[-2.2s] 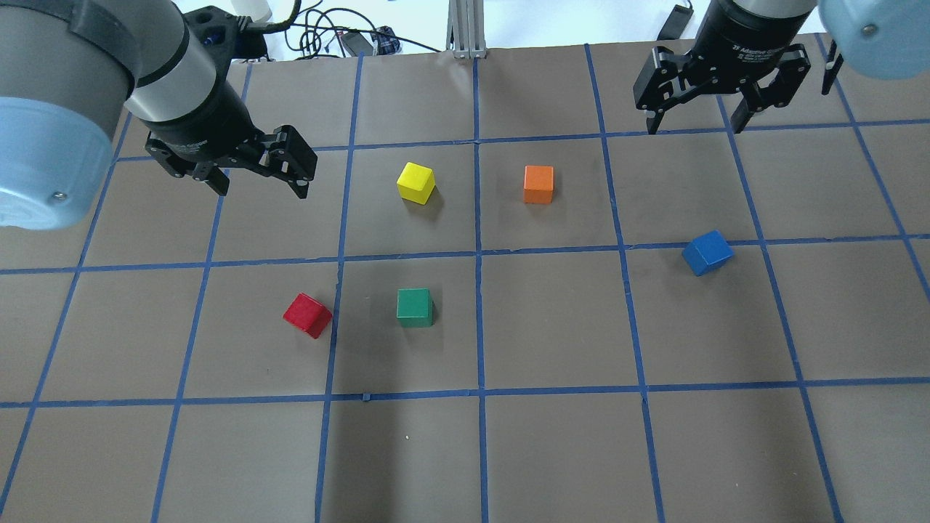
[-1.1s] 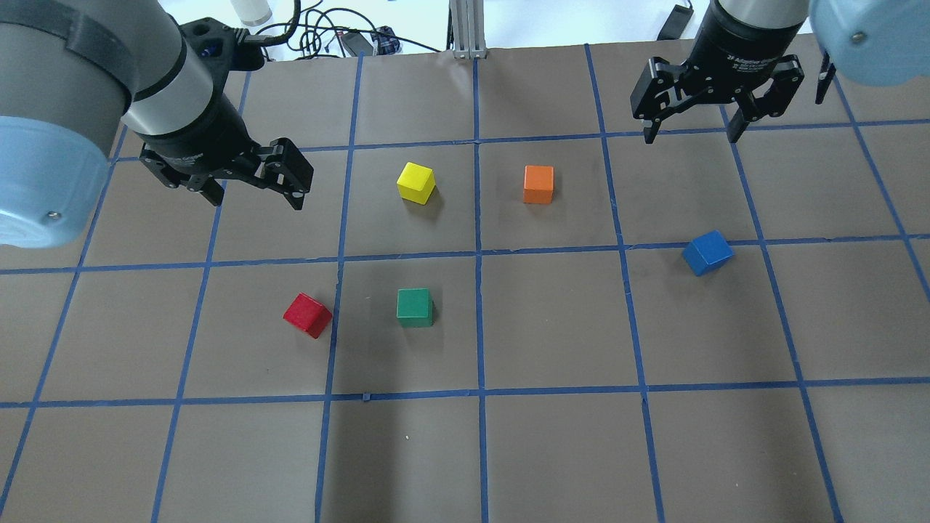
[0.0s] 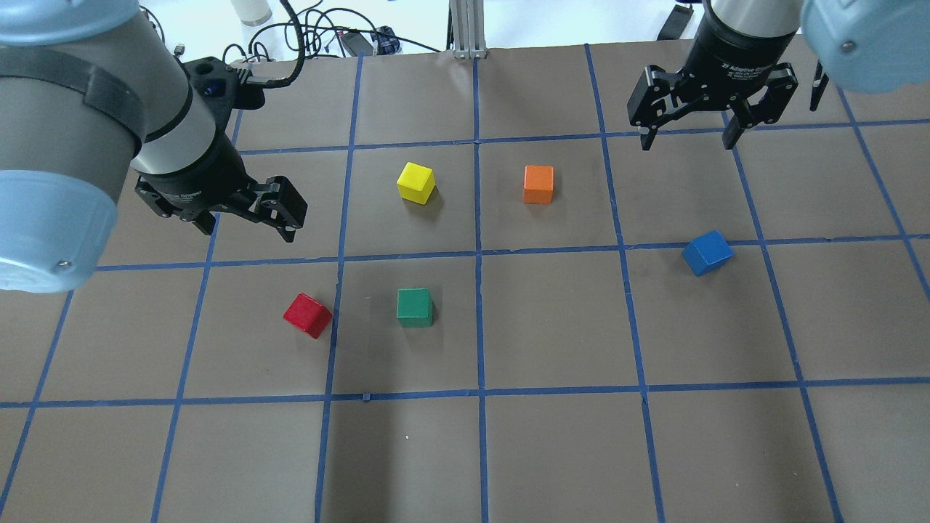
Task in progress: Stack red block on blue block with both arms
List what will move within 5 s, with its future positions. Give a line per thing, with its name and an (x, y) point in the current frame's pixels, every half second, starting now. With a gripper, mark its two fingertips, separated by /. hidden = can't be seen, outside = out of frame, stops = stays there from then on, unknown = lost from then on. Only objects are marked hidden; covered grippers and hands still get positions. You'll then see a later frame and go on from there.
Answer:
robot's left gripper: (215, 228)/(289, 234) (225, 228)/(298, 235) (234, 225)/(306, 231) (231, 213)/(303, 218) (248, 226)/(309, 244) (280, 250)/(327, 277) (289, 263)/(333, 291) (291, 270)/(334, 295) (289, 291)/(331, 315) (288, 302)/(328, 326) (289, 307)/(313, 322)

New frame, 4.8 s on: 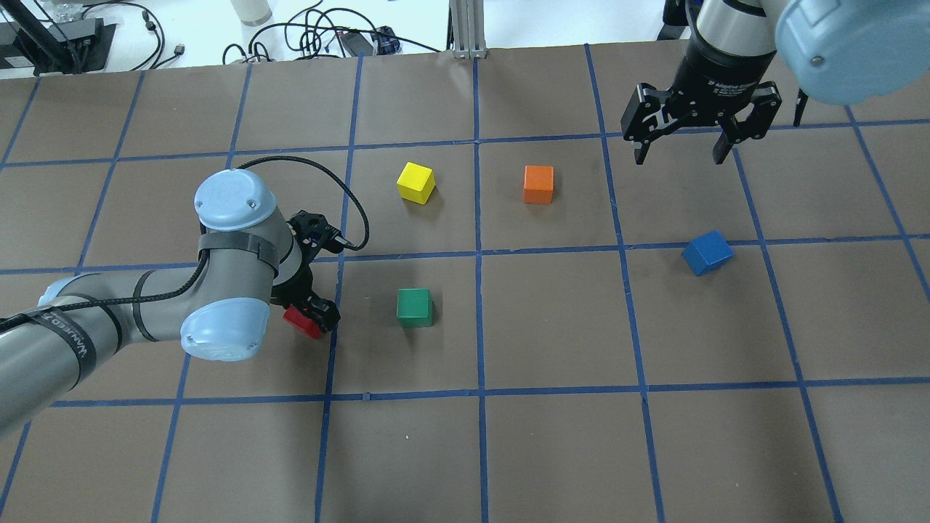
red block: (307, 315) (296, 291) (314, 245) (366, 214) (426, 215) (490, 234) (491, 249) (488, 257) stops
robot's left gripper: (289, 308)/(323, 328) (282, 289)/(307, 303) (288, 240)/(319, 246) (356, 214)/(389, 215) (431, 217)/(463, 216) (473, 237)/(504, 237) (476, 250)/(507, 249) (464, 235)/(517, 234) (424, 202)/(485, 199) (330, 162)/(398, 157) (260, 167)/(329, 166)

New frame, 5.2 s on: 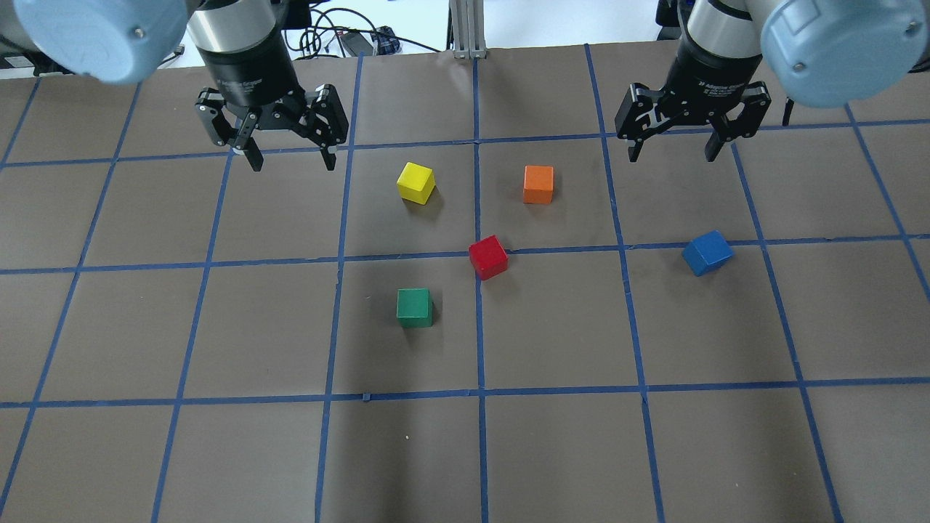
red block: (488, 257) (488, 257) (488, 257) (488, 257) (488, 257) (488, 257) (488, 257) (494, 249) (521, 224) (611, 209) (673, 226)
robot's left gripper: (249, 177)/(319, 176) (222, 195)/(293, 197) (219, 202)/(290, 204) (229, 211)/(298, 212) stops
robot's right gripper: (635, 156)/(705, 156) (621, 160)/(690, 161) (563, 179)/(627, 174) (502, 215)/(560, 204) (476, 235)/(528, 224) (465, 250)/(516, 240) (468, 266)/(515, 257) (479, 263)/(508, 257) (506, 234)/(538, 229) (594, 220)/(630, 217) (659, 237)/(693, 228)

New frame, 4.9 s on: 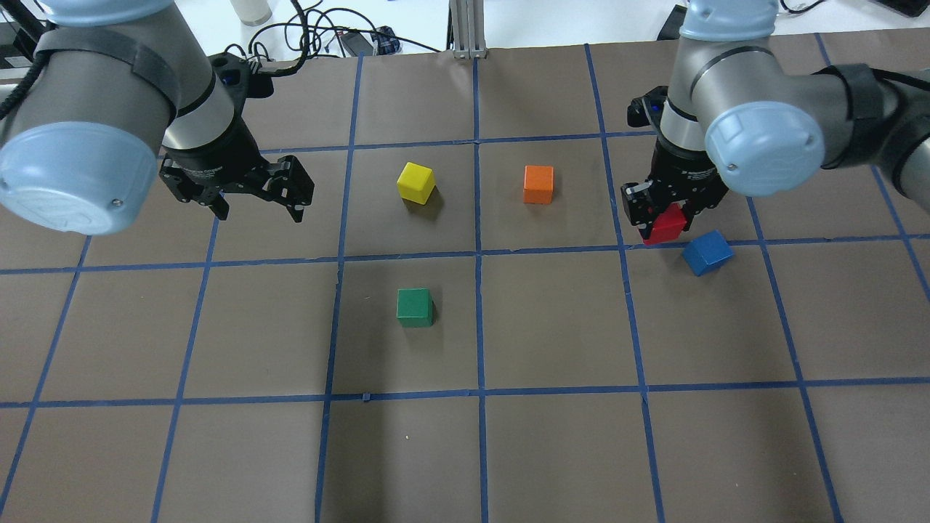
red block: (664, 222) (704, 238) (720, 237) (725, 237) (729, 238) (726, 239) (722, 239) stops
robot's right gripper: (647, 234)/(681, 227) (688, 251)/(721, 241) (705, 250)/(737, 238) (715, 249)/(744, 236) (720, 250)/(748, 237) (716, 252)/(745, 241) (714, 249)/(742, 238) (708, 252)/(743, 239) (712, 245)/(763, 224) (700, 217)/(759, 200) (654, 179)/(723, 163)

